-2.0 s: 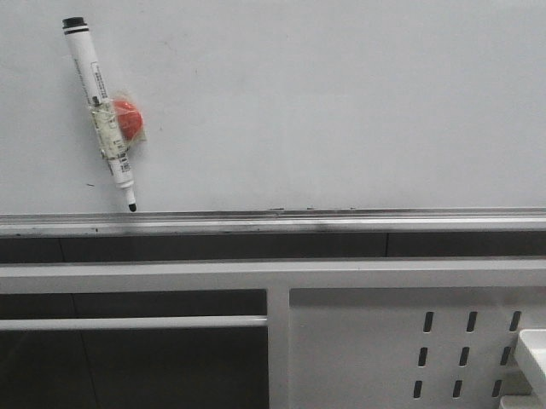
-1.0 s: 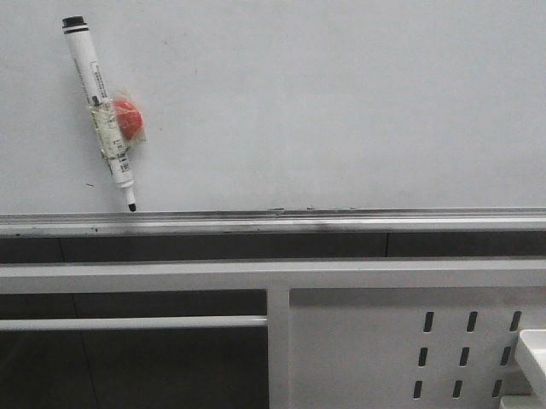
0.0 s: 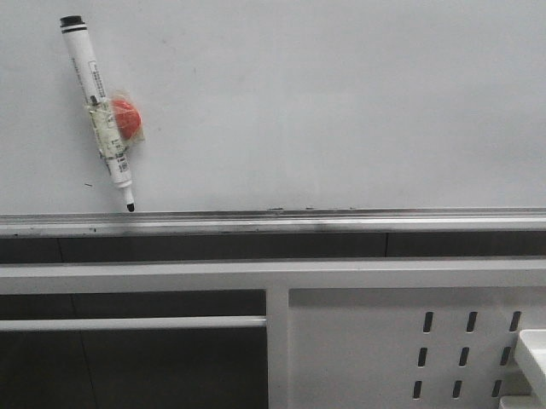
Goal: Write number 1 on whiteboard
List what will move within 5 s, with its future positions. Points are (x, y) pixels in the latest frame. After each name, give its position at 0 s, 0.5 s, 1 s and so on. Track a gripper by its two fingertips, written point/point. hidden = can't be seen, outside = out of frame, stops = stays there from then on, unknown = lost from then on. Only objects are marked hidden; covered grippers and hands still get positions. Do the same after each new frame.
white marker with taped red magnet: (104, 115) (104, 115) (104, 115) (104, 115) (104, 115) (104, 115) (102, 115) (193, 112) (257, 162) (268, 180) (276, 144)
robot's left gripper: outside outside outside (45, 143)/(81, 139) (82, 214)/(118, 207) (122, 181)/(158, 170) (129, 177)/(140, 174) (204, 194)/(214, 196) (231, 220)/(236, 232) (226, 224)/(229, 238) (232, 173)/(236, 186)
robot's right gripper: outside outside outside outside outside outside outside outside outside (342, 29)/(379, 24) (332, 41)/(369, 28)

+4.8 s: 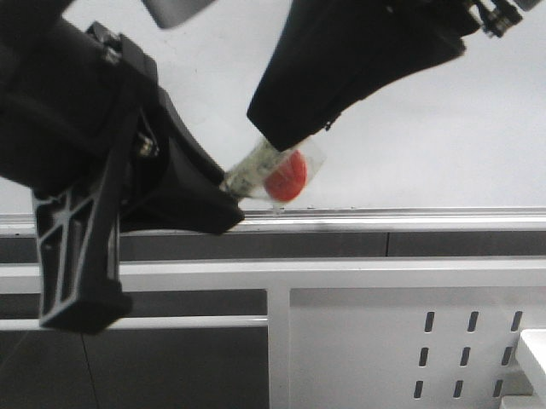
white marker with taped red magnet: (276, 153) (275, 134) (273, 115) (269, 90) (301, 41) (337, 0) (360, 56) (328, 143) (274, 125) (228, 88) (209, 82)
robot's left gripper: (230, 198)/(233, 211) (233, 170)/(237, 183) (237, 163)/(241, 176) (209, 88)/(237, 124) outside outside outside outside (20, 63)/(54, 108) (166, 104)/(195, 159) (183, 120)/(195, 143)
robot's right gripper: (334, 49)/(370, 36) (338, 40)/(365, 31) (350, 36)/(359, 32) (344, 22)/(354, 18) outside outside (447, 4)/(459, 2) (414, 87)/(426, 83) (357, 28)/(366, 26) (299, 6)/(309, 4) outside

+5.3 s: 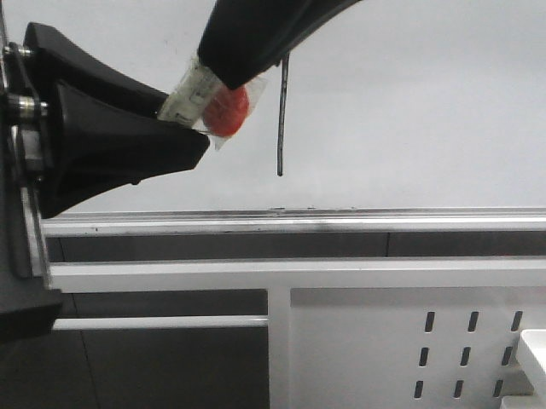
white marker with taped red magnet: (206, 78) (184, 75) (119, 74) (83, 73) (94, 74) (98, 75) stops
robot's left gripper: (187, 127)/(194, 141) (171, 126)/(179, 137) (85, 122)/(96, 124) (85, 120)/(97, 119) (106, 122)/(117, 120) (114, 125)/(126, 123) (93, 139)/(131, 137) (79, 126)/(114, 129) (87, 108)/(88, 108) (13, 68)/(13, 68) outside

